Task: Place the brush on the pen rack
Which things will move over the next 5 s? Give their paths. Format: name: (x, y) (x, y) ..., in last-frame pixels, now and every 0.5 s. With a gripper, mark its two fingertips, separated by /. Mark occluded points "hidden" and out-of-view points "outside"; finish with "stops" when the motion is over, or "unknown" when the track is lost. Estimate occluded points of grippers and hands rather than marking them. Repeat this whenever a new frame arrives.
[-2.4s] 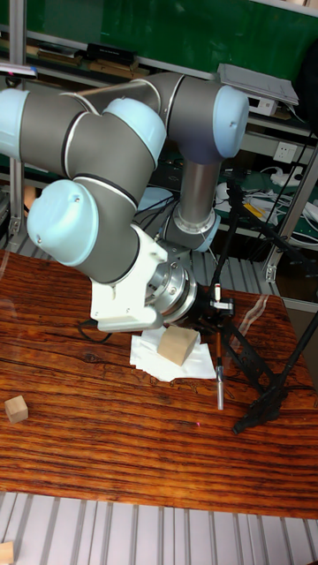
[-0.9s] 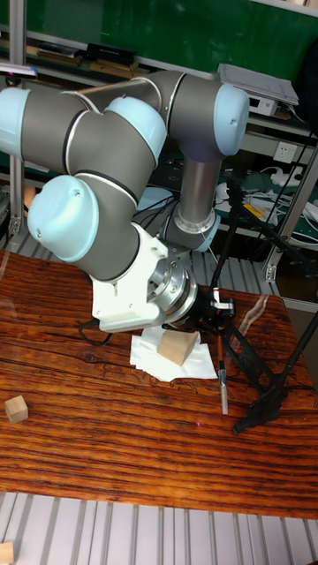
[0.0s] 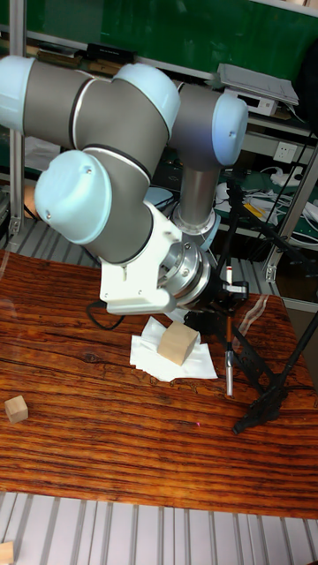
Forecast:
brown calligraphy brush with clear cap: (229, 326) (231, 322) (234, 316) (236, 310) (229, 309) (221, 308) (227, 304) (236, 298) (235, 300) (234, 302) (235, 303)
black two-finger gripper: (234, 308)/(228, 313) (236, 304)/(230, 309) (239, 300)/(233, 305) (242, 295)/(237, 300) (235, 294)/(229, 299) (228, 293)/(222, 297) (233, 288)/(227, 292) (241, 282)/(235, 287) (241, 284)/(235, 289) (240, 286)/(234, 291) (240, 287)/(235, 292)

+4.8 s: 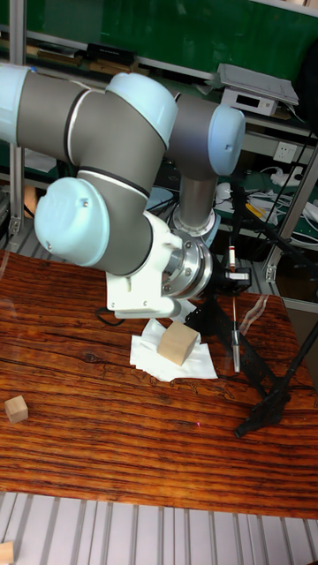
brown calligraphy brush with clear cap: (234, 303) (236, 302) (238, 301) (242, 301) (242, 300) (242, 300) (242, 298) (242, 297) (240, 298) (236, 299) (226, 302)
black two-finger gripper: (239, 287)/(234, 292) (242, 286)/(236, 291) (244, 286)/(238, 291) (247, 285)/(241, 290) (248, 285)/(242, 290) (248, 284)/(242, 289) (248, 283)/(242, 288) (247, 281)/(241, 286) (246, 283)/(240, 288) (241, 284)/(235, 289) (229, 286)/(223, 290)

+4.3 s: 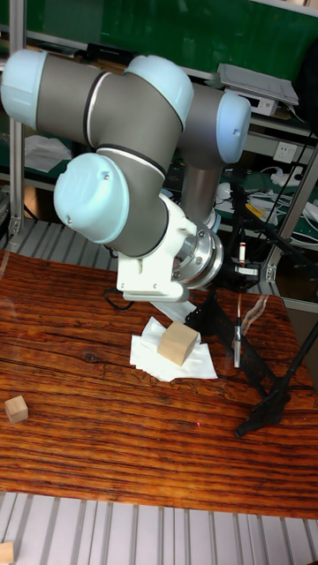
brown calligraphy brush with clear cap: (240, 298) (230, 301) (219, 304) (210, 308) (202, 320) (206, 324) (217, 322) (228, 320) (234, 318) (235, 318) (237, 318)
black two-finger gripper: (246, 284)/(240, 288) (234, 285)/(228, 290) (222, 287)/(216, 291) (210, 290)/(204, 294) (200, 299)/(193, 303) (202, 302)/(195, 307) (212, 302)/(206, 306) (222, 301)/(216, 306) (227, 301)/(221, 306) stops

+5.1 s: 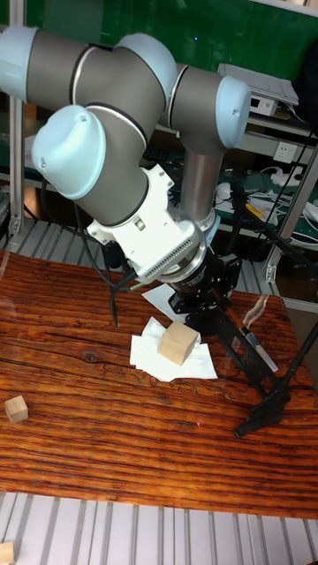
brown calligraphy brush with clear cap: (237, 318) (237, 322) (238, 327) (238, 324) (240, 317) (243, 313) (246, 308) (247, 306) (244, 305) stops
black two-finger gripper: (228, 300)/(222, 305) (232, 302)/(226, 307) (236, 304)/(229, 309) (238, 303)/(231, 308) (239, 298)/(233, 303) (243, 294)/(238, 299) (247, 290)/(243, 295) (248, 287)/(244, 293) stops

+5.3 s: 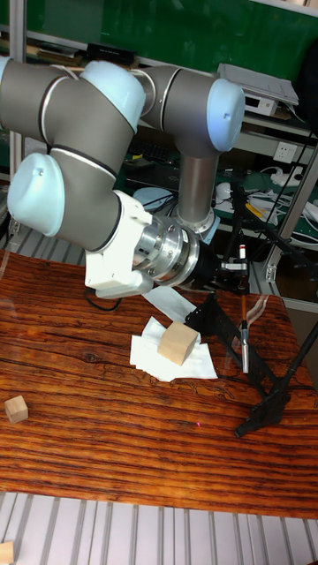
brown calligraphy brush with clear cap: (244, 303) (245, 303) (246, 302) (245, 301) (243, 301) (241, 301) (241, 300) stops

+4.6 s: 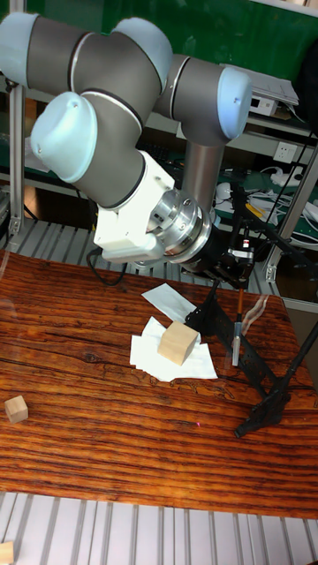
brown calligraphy brush with clear cap: (241, 298) (240, 298) (238, 298) (237, 298) (236, 298) (236, 297) (235, 296) (234, 296) (231, 299) (229, 300) (228, 302)
black two-finger gripper: (245, 283)/(240, 287) (244, 283)/(239, 287) (243, 283)/(237, 287) (242, 284)/(236, 287) (241, 284)/(235, 287) (241, 283)/(235, 287) (240, 282)/(234, 286) (239, 283)/(233, 286) (237, 285)/(231, 288) (235, 287)/(229, 289) (234, 288)/(227, 290)

